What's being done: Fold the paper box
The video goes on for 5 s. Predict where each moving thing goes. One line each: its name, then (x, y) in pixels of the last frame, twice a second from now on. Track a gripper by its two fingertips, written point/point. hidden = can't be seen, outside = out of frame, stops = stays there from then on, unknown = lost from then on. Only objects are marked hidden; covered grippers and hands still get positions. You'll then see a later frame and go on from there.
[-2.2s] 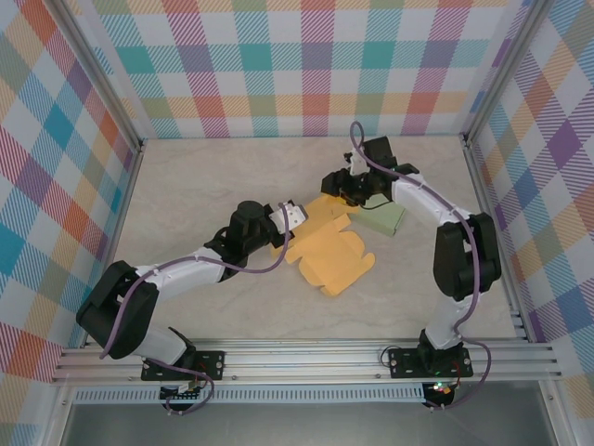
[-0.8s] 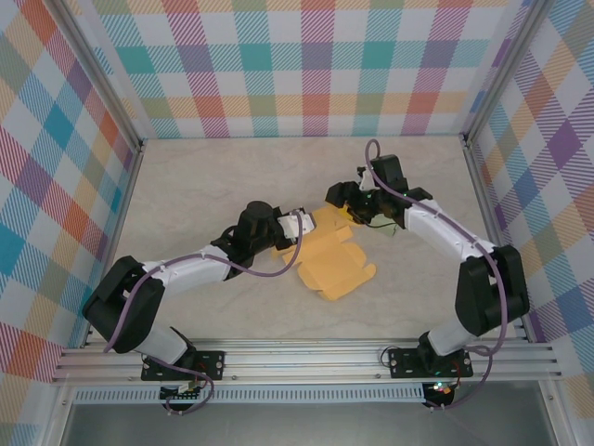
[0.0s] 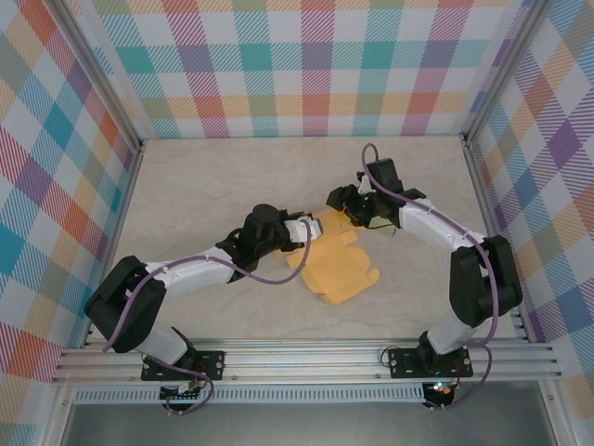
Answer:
orange paper box: (331, 255) (354, 232) (360, 236) (354, 243) (345, 243) stops
pale green paper box: (380, 213) hidden (390, 193) stops
robot's left gripper: (309, 218)/(309, 219) (310, 220)/(314, 232) (322, 212)/(331, 232) (319, 213)/(319, 215) (310, 218)/(310, 218) (315, 214)/(315, 214) stops
robot's right gripper: (327, 204)/(338, 213) (331, 202)/(331, 202) (330, 204)/(331, 204) (329, 202)/(332, 205) (361, 199)/(371, 208) (368, 238)/(378, 243) (360, 231)/(371, 234) (354, 221)/(364, 223) (353, 219)/(365, 221) (353, 216)/(372, 219) (353, 217)/(364, 219)

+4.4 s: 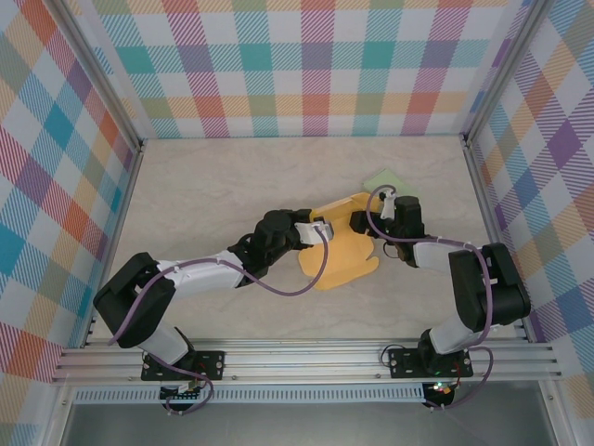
orange paper box: (341, 240) (342, 241) (343, 242) (347, 247) (348, 254) (348, 255) (349, 254) (351, 252) (349, 250) stops
robot's left gripper: (313, 212)/(313, 212) (312, 211)/(313, 212) (316, 211)/(316, 211) (323, 214)/(323, 214) (328, 223)/(328, 223) (333, 223)/(332, 224) stops
robot's right gripper: (352, 217)/(371, 219) (352, 216)/(364, 218) (349, 218)/(360, 223) (346, 228)/(357, 234) (369, 233)/(388, 241) (397, 223)/(410, 234) (397, 218)/(405, 225) (384, 219)/(391, 224) (375, 225)/(382, 229) (364, 231)/(374, 233) (362, 226)/(374, 228)

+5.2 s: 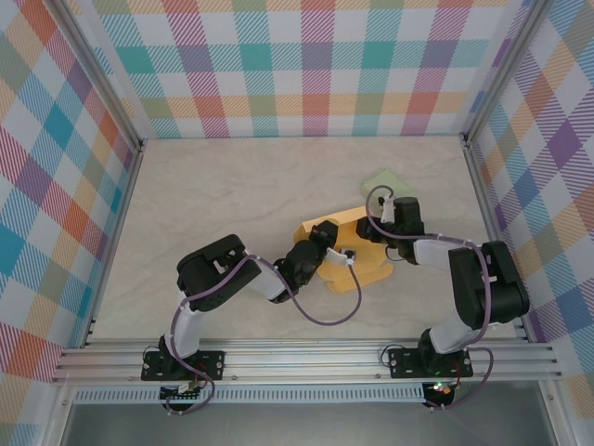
robot's left gripper: (334, 221)/(334, 221) (335, 221)/(335, 221) (336, 216)/(335, 222) (311, 187)/(332, 212) (227, 194)/(266, 195) (230, 218)/(265, 213) (263, 221)/(293, 218) (294, 215)/(324, 216) (302, 220)/(331, 221) (286, 231)/(315, 229) (293, 255)/(312, 254)
robot's right gripper: (358, 224)/(369, 226) (360, 222)/(369, 223) (364, 219)/(366, 219) (368, 216)/(369, 216) (370, 212)/(372, 212) (379, 222)/(381, 222) (377, 227)/(379, 227) stops

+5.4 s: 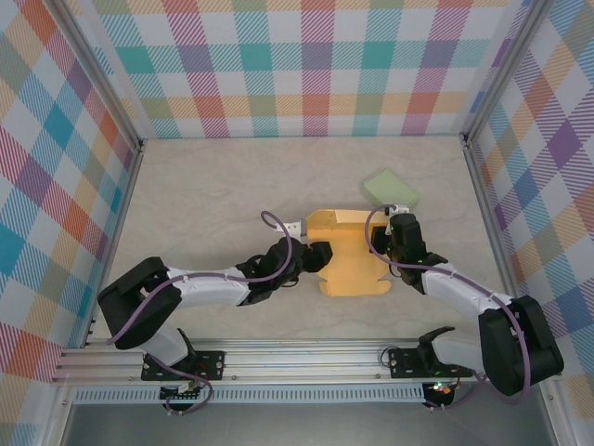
robot's left gripper: (315, 247)/(329, 246) (316, 239)/(331, 239) (304, 243)/(327, 241) (308, 236)/(332, 235) (308, 236)/(332, 234) (326, 231)/(337, 231) (325, 233)/(339, 235) (304, 231)/(320, 235) (266, 215)/(281, 217) (294, 213)/(309, 219) (311, 226)/(325, 236)

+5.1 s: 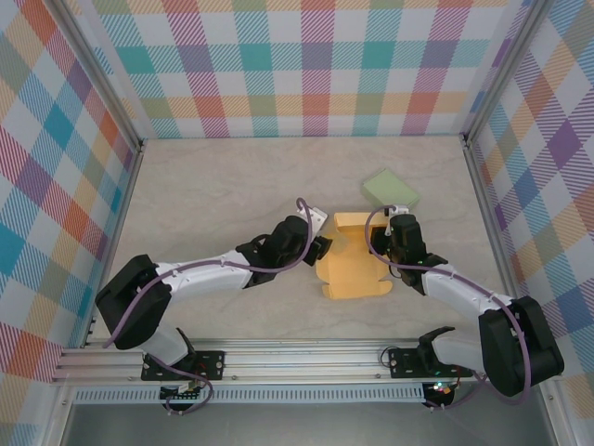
orange paper box: (354, 254) (353, 252) (351, 250) (347, 245) (340, 243) (339, 247) (340, 253) stops
robot's left gripper: (313, 228)/(327, 238) (315, 231)/(328, 243) (326, 219)/(335, 225) (327, 207)/(331, 209) (316, 198)/(321, 199) (312, 207)/(325, 209) (319, 217)/(336, 224) (311, 232)/(335, 252) (278, 214)/(293, 223) (304, 235)/(316, 250) (318, 228)/(325, 236)
robot's right gripper: (375, 230)/(377, 230) (375, 230)/(377, 231) (375, 230)/(376, 231) (373, 230)/(374, 230) (364, 229)/(366, 229) (363, 235)/(365, 235) stops

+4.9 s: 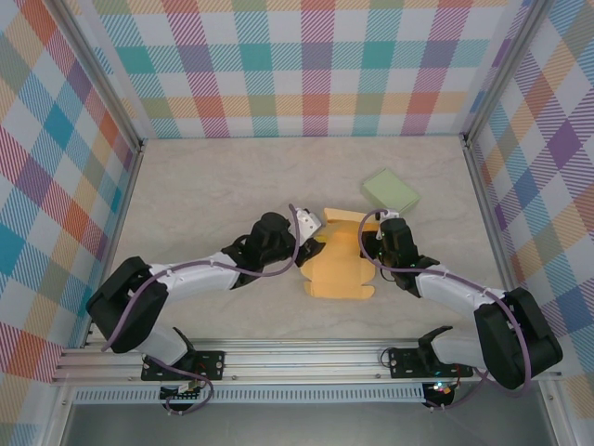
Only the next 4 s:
orange paper box: (340, 254) (337, 247) (335, 240) (334, 235) (337, 242) (334, 243) (330, 241) (328, 251) (332, 260)
robot's left gripper: (319, 230)/(325, 239) (319, 222)/(321, 223) (320, 210)/(321, 211) (315, 203)/(315, 203) (320, 204)/(325, 206) (311, 201)/(314, 201) (302, 204)/(321, 206) (280, 225)/(313, 228) (244, 230)/(277, 229)
robot's right gripper: (364, 235)/(366, 235) (367, 235)/(369, 235) (366, 232)/(368, 232) (361, 229)/(363, 229) (362, 235)/(364, 235) (357, 234)/(359, 234) (353, 231)/(355, 232) (353, 232)/(354, 233) (353, 258)/(355, 257)

